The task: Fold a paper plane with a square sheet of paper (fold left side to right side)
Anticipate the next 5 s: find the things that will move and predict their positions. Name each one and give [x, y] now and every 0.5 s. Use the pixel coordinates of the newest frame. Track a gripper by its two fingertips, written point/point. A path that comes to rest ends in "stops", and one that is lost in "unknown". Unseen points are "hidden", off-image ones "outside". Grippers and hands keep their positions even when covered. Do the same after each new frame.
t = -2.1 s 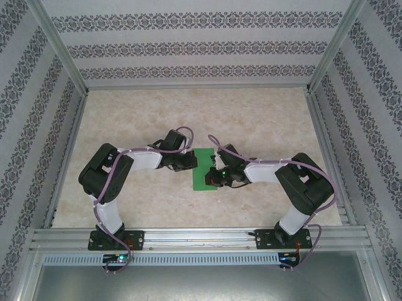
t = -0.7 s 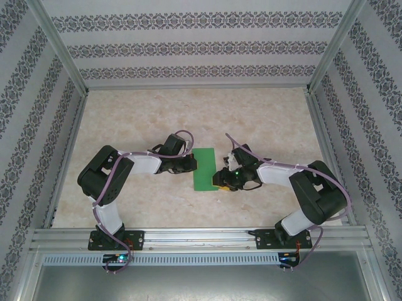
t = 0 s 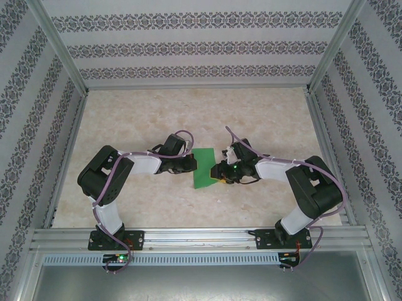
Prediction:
robot's left gripper: [196, 167]/[196, 167] [196, 167]/[196, 167] [196, 167]/[196, 167] [196, 167]/[196, 167] [196, 167]/[196, 167] [196, 167]/[196, 167] [196, 167]/[196, 167] [196, 168]/[196, 168] [194, 164]/[200, 165] [209, 186]/[219, 196] [211, 181]/[220, 191]
robot's right gripper: [210, 177]/[215, 179] [212, 180]/[216, 183] [213, 183]/[218, 186] [213, 183]/[220, 186] [212, 181]/[217, 184] [211, 177]/[216, 180] [210, 164]/[215, 166] [213, 163]/[213, 163] stops

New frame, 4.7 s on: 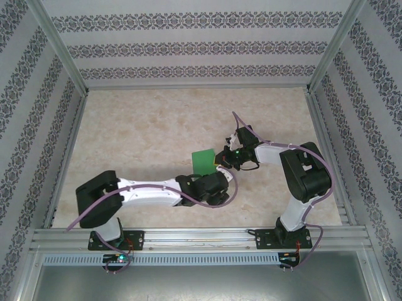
robot's left gripper: [213, 184]/[224, 195] [212, 184]/[216, 189] [213, 186]/[213, 186] [206, 183]/[206, 183] [208, 180]/[208, 180] [206, 181]/[206, 181] [203, 179]/[203, 179] [199, 181]/[199, 181] stops
robot's right gripper: [214, 164]/[214, 164] [214, 164]/[214, 164] [216, 155]/[220, 158] [227, 168]/[227, 168] [216, 188]/[216, 188] [215, 191]/[215, 191] stops

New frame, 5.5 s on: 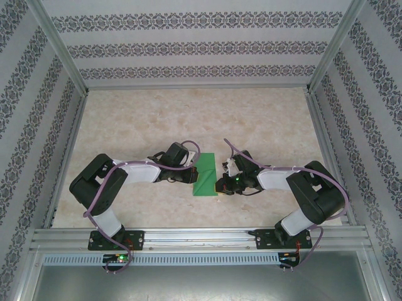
robot's left gripper: [197, 178]/[197, 178] [197, 178]/[197, 178] [197, 178]/[197, 178] [197, 178]/[197, 178] [197, 178]/[197, 178] [197, 178]/[197, 178] [195, 177]/[197, 178] [194, 169]/[196, 170] [202, 185]/[203, 185] [201, 189]/[202, 189] [199, 191]/[200, 191]
robot's right gripper: [214, 191]/[214, 191] [214, 191]/[214, 191] [215, 191]/[215, 191] [204, 177]/[204, 177] [202, 179]/[202, 179] [204, 181]/[204, 181] stops

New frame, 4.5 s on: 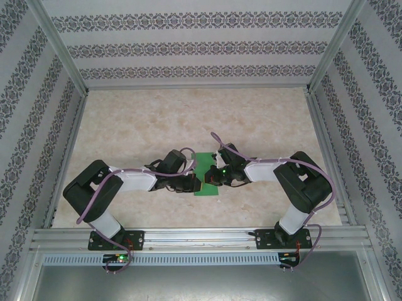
robot's left gripper: [201, 189]/[202, 189] [200, 191]/[200, 191] [200, 192]/[200, 192] [200, 192]/[200, 192] [200, 191]/[200, 191] [200, 190]/[200, 190] [201, 190]/[201, 190] [201, 189]/[201, 189] [208, 181]/[208, 181] [207, 185]/[207, 185] [203, 191]/[203, 191]
robot's right gripper: [205, 182]/[205, 182] [205, 182]/[205, 182] [205, 181]/[205, 181] [201, 183]/[201, 183] [204, 181]/[204, 181] [216, 172]/[216, 172] [220, 164]/[220, 164] [209, 175]/[209, 175] stops

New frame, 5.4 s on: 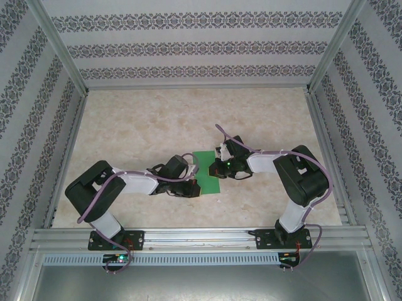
green folded paper: [206, 172] [207, 172] [207, 172] [206, 172] [206, 170] [206, 169] [206, 162] [208, 135] [201, 131] [196, 129] [193, 132]
robot's left gripper: [200, 194]/[200, 194] [191, 181]/[197, 181] [191, 178]/[197, 177] [199, 174]/[199, 174] [196, 170]/[196, 170] [195, 171]/[196, 171] [182, 160]/[190, 160] [170, 148]/[179, 150] [185, 144]/[188, 146] stops
robot's right gripper: [210, 174]/[210, 174] [208, 162]/[215, 164] [221, 167]/[233, 171] [218, 170]/[228, 173] [208, 170]/[216, 173] [203, 164]/[207, 167] [206, 160]/[206, 160] [213, 131]/[213, 131] [204, 128]/[204, 128] [200, 130]/[200, 130] [209, 132]/[211, 131]

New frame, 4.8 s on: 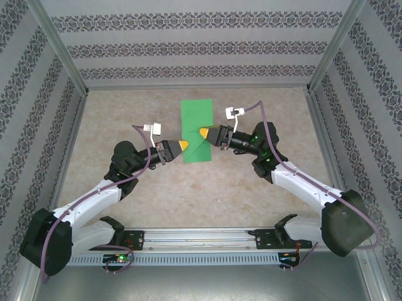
green folded paper: [197, 130] [187, 135] [171, 156] [171, 172] [181, 178] [186, 177] [190, 176] [192, 175] stops
robot's left gripper: [187, 143]/[187, 143] [181, 142]/[181, 142] [167, 160]/[167, 160] [173, 178]/[173, 178] [192, 185]/[193, 185] [202, 179]/[212, 178] [186, 157]/[196, 155] [166, 168]/[175, 165] [170, 175]/[178, 171] [176, 180]/[182, 177] [181, 181]/[185, 179]
robot's right gripper: [200, 131]/[201, 130] [224, 136]/[234, 134] [250, 145]/[271, 150] [249, 152]/[270, 157] [247, 152]/[268, 157] [245, 153]/[264, 158] [226, 159]/[236, 162] [205, 171]/[205, 171] [203, 175]/[203, 175] stops

